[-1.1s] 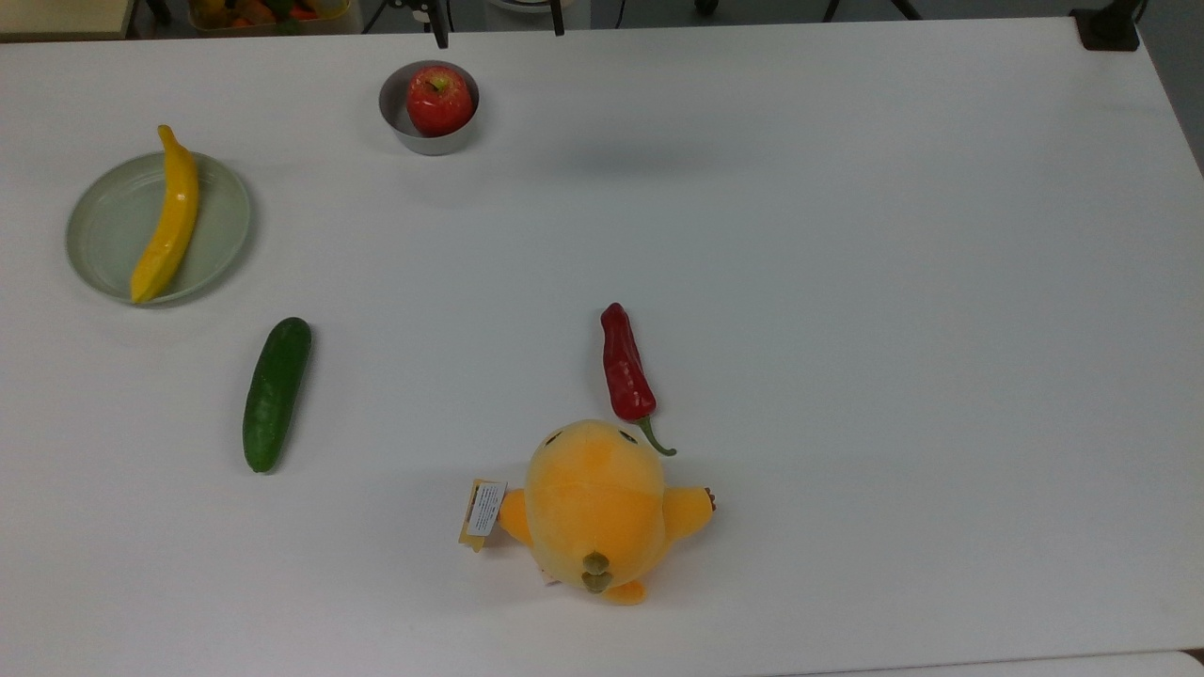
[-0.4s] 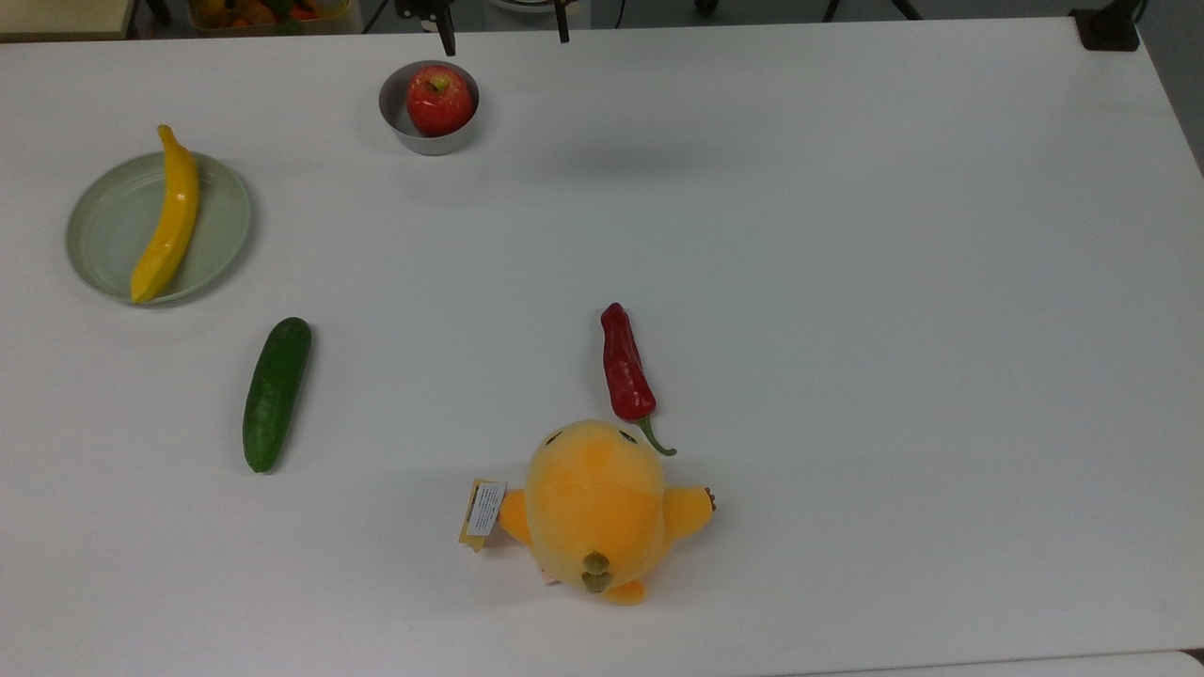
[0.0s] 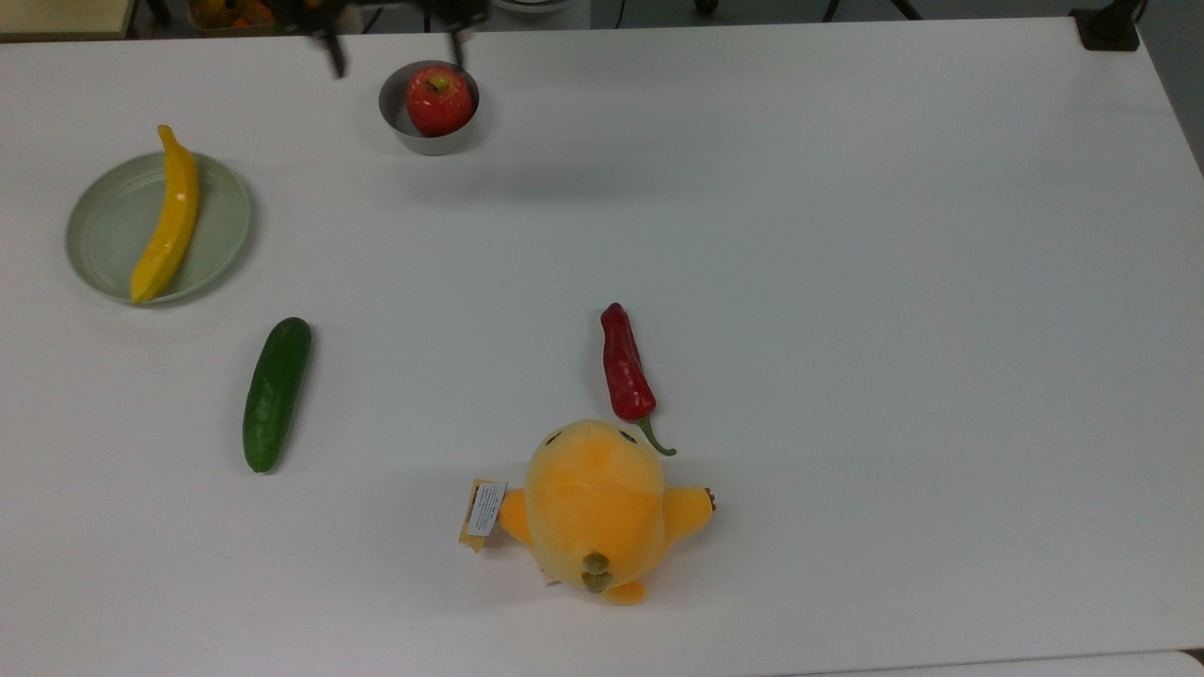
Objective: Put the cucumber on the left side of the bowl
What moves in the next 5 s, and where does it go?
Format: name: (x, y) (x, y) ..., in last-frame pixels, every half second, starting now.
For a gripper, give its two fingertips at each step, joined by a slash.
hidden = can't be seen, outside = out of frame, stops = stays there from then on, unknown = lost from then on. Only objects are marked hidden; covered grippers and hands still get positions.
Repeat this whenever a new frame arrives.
green cucumber: (277, 393) (277, 393) (277, 393) (277, 393) (268, 394) (253, 331) (358, 164) (517, 0) (568, 18) (557, 86) (534, 119)
black two-finger gripper: (340, 77)/(461, 70) (191, 212)/(300, 221) (208, 315)/(308, 324) (226, 373)/(318, 380) (238, 378)/(299, 385) (230, 313)/(285, 319) outside outside outside (532, 66)/(579, 59) (511, 102)/(556, 98)

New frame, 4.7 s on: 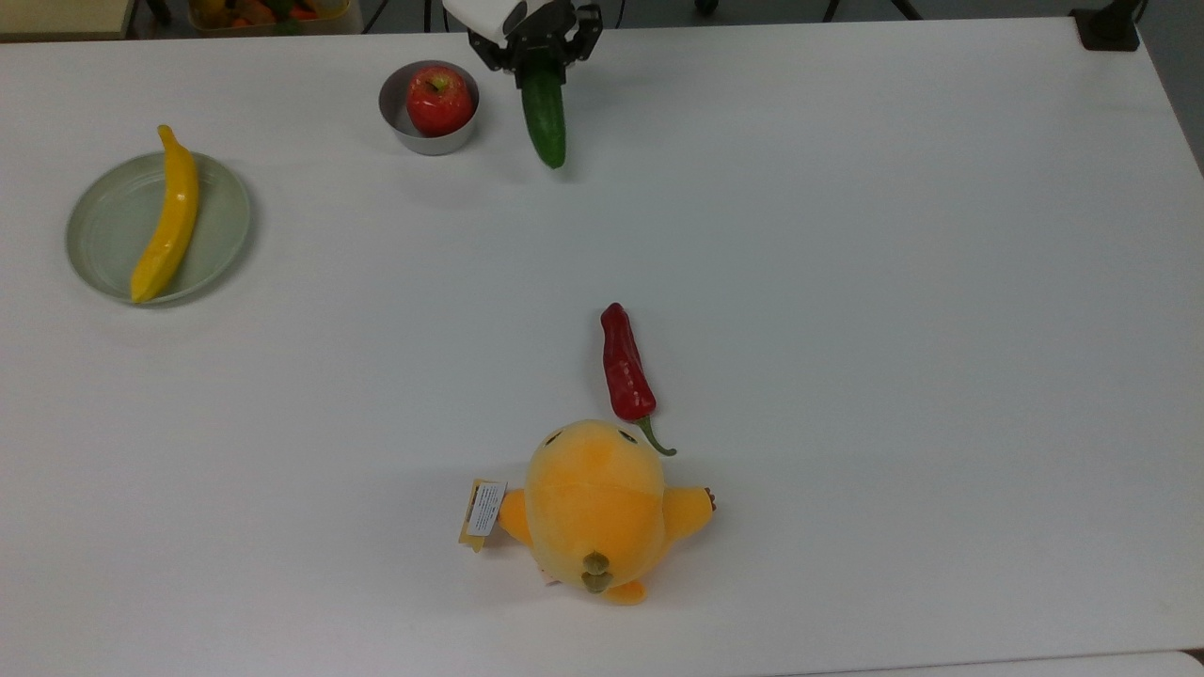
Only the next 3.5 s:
green cucumber: (542, 107) (529, 127) stops
black two-finger gripper: (519, 88)/(564, 83) (507, 111)/(550, 108) (501, 120)/(545, 118) (496, 119)/(544, 117) (475, 104)/(551, 103) (489, 75)/(577, 76) outside outside

